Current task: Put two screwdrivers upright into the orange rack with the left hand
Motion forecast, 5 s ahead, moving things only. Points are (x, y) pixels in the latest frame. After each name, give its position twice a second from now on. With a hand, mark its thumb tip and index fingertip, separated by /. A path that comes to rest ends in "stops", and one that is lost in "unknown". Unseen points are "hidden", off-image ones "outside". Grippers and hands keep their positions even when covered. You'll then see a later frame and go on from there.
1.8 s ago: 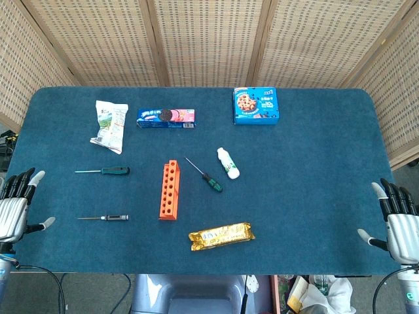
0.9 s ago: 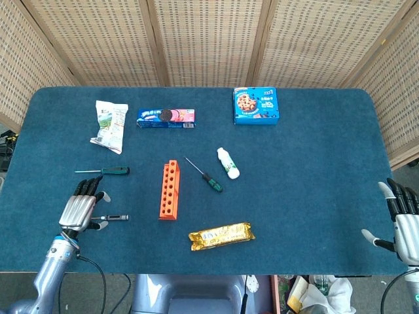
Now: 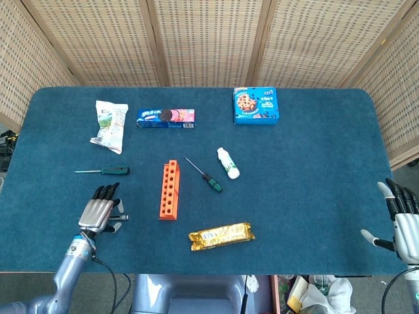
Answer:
black and silver screwdriver: (109, 218) (109, 218) (109, 218) (115, 205) (126, 193) (157, 192) (164, 197) (165, 198) (166, 197) (168, 197) (170, 197)
left robot hand: (120, 224)/(122, 211) (120, 222)/(121, 213) (120, 222)/(121, 215) (124, 208)/(124, 200) (133, 197)/(131, 189) (160, 198)/(159, 188) (168, 202)/(165, 192) (168, 203)/(166, 192) (169, 203)/(167, 192) (171, 203)/(169, 191) (173, 202)/(171, 191)

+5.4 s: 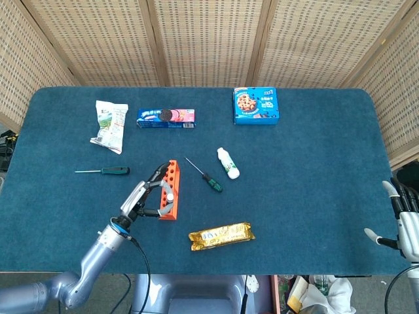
black and silver screwdriver: (170, 200) (170, 205) (170, 206) (170, 208) (170, 208) (170, 208) (170, 208) hidden (169, 208) stops
left robot hand: (172, 204)/(170, 194) (172, 210)/(171, 199) (172, 211)/(172, 198) (173, 216)/(175, 188) (164, 215)/(164, 173) (149, 212)/(170, 200) (164, 217)/(182, 210) (167, 218)/(182, 211) (162, 215)/(173, 211) (154, 208)/(166, 187) (137, 191)/(147, 152)

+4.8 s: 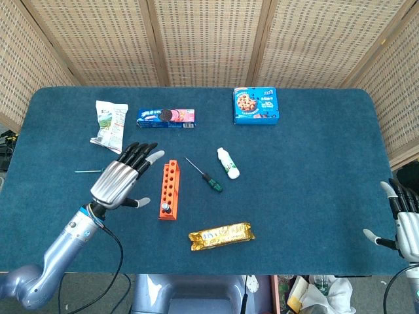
green-handled screwdriver: (109, 171) (109, 171) (109, 171) (109, 171) (109, 171) (110, 171) (117, 163) (122, 155) (141, 155) (158, 158) (162, 159)
left robot hand: (149, 200)/(163, 152) (118, 179)/(123, 151) (117, 176)/(118, 156) (117, 178)/(116, 161) (121, 177)/(120, 162) (122, 175)/(121, 164) (124, 168)/(121, 155) (125, 161)/(121, 147) (143, 161)/(141, 145) (159, 164)/(157, 148) (163, 164)/(161, 148)

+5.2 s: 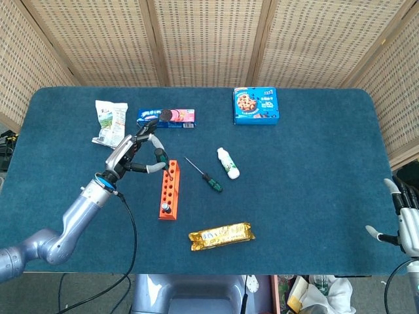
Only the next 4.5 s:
green-handled screwdriver: (164, 160) (164, 159) (166, 164) (167, 171) (168, 174) (168, 175) stops
left robot hand: (164, 164)/(162, 148) (166, 163)/(164, 148) (168, 168)/(164, 153) (169, 176)/(168, 162) (169, 179)/(168, 166) (169, 180)/(168, 167) (169, 178)/(170, 161) (164, 177)/(165, 146) (130, 180)/(124, 133) (89, 183)/(79, 134)

